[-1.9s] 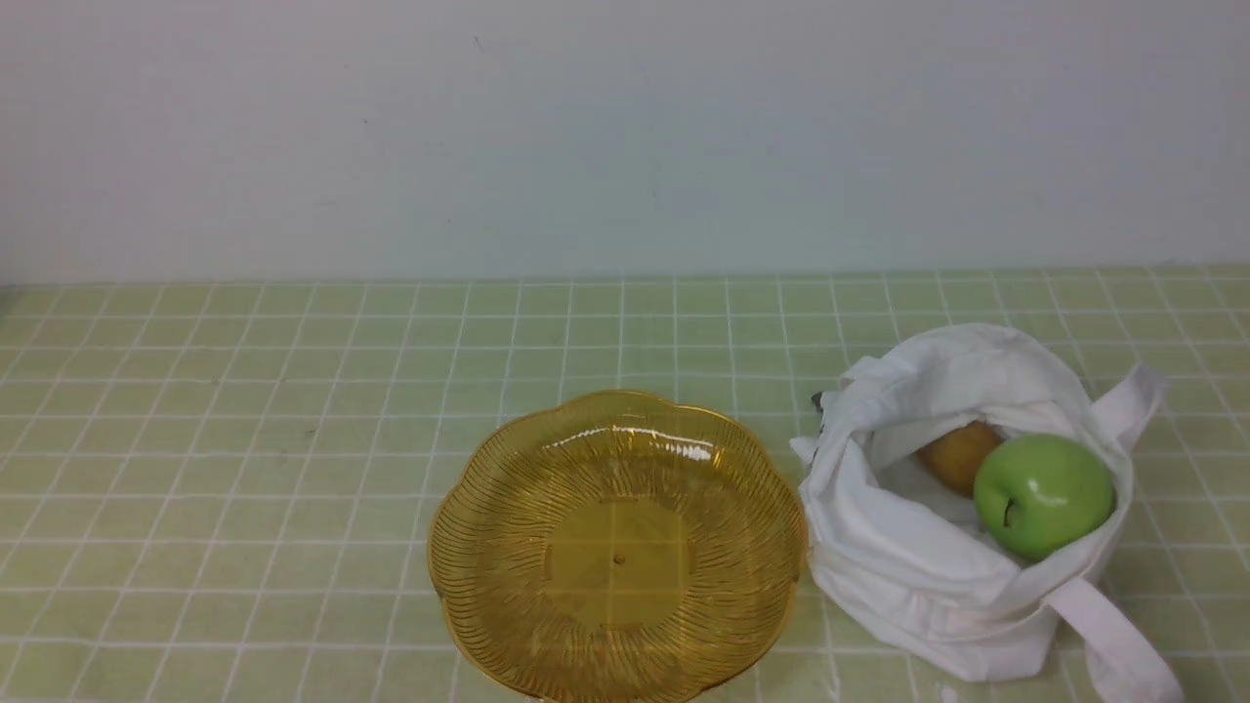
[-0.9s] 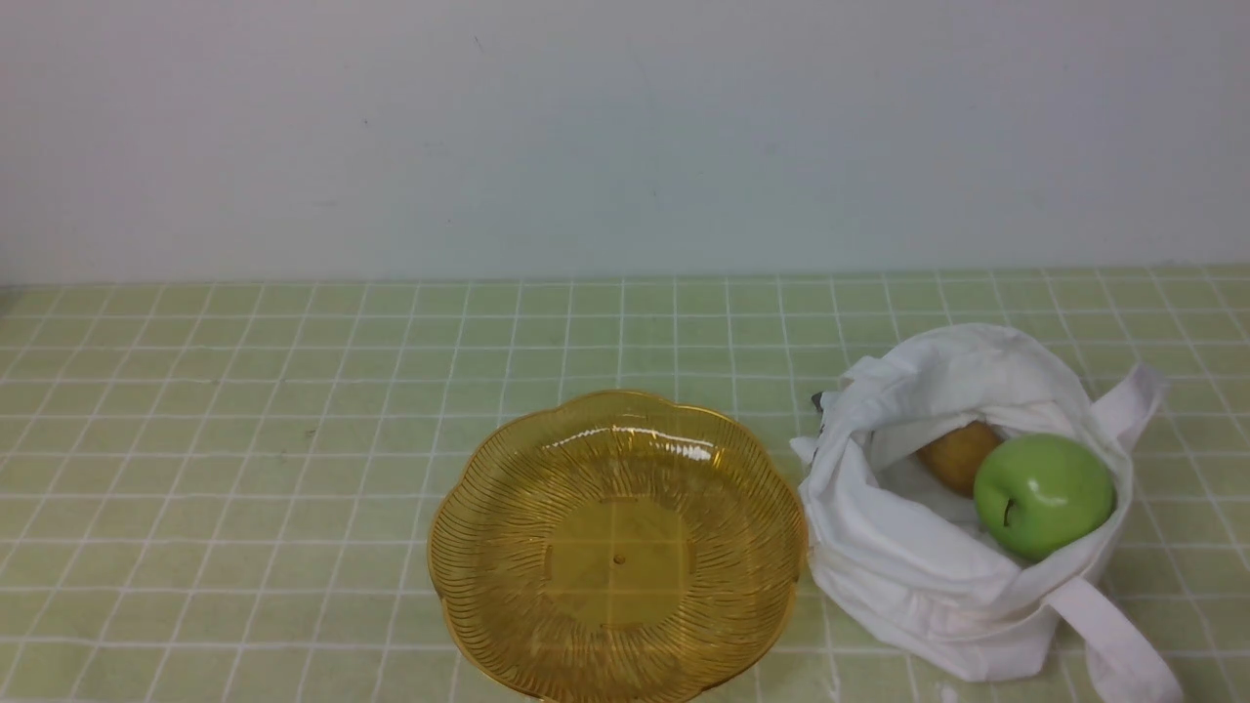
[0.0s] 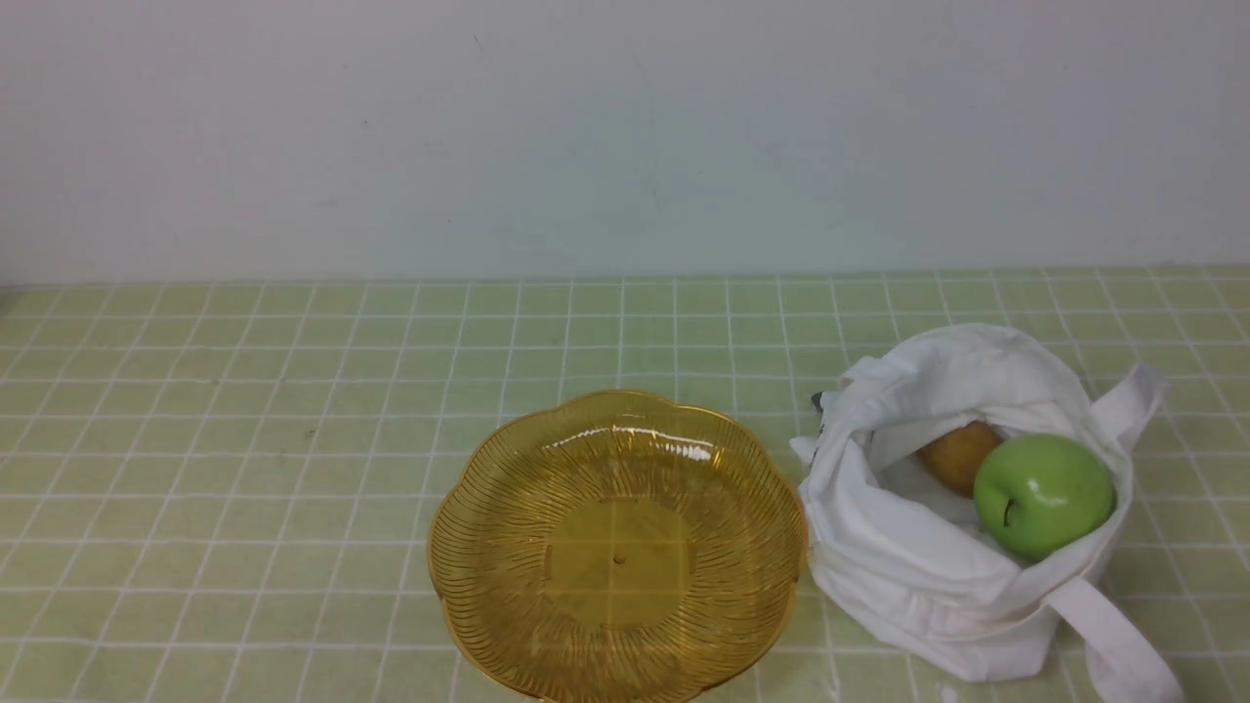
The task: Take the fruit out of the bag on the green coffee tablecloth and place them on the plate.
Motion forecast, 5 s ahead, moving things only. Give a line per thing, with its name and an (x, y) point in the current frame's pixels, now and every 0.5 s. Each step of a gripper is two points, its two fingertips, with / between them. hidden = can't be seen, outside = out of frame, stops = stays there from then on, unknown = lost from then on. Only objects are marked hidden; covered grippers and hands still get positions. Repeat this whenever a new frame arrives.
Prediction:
green apple: (1043, 496) (1043, 496) (1043, 496) (1043, 496) (1043, 496) (1045, 498) (1045, 502) (1043, 500) (1060, 430) (774, 389) (603, 469)
robot's right gripper: outside outside outside (1089, 514)/(1112, 507) (1001, 447)/(1089, 419) (1009, 476)/(1098, 444) (1014, 494)/(1100, 466) (1017, 486)/(1100, 462) (1033, 420)/(1124, 400) (819, 335)/(892, 312) (591, 460)/(660, 425)

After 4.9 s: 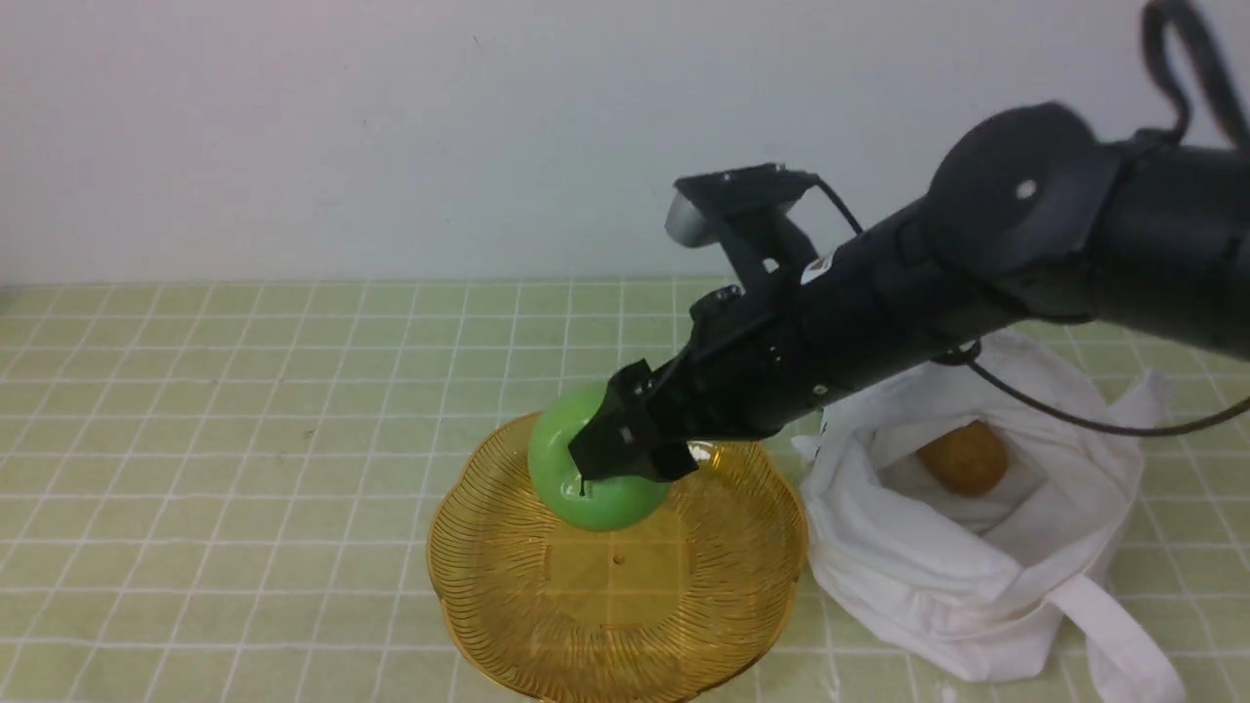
green apple: (602, 457) (607, 516) (523, 508) (551, 511) (570, 526) (572, 521) (555, 503) (563, 516) (589, 525) (576, 514) (569, 510)
robot's right gripper: (592, 451)/(661, 414) (592, 493)/(670, 452) (627, 446)/(686, 407) (950, 344)/(952, 344) (1235, 465)/(1235, 465) outside outside outside outside outside outside

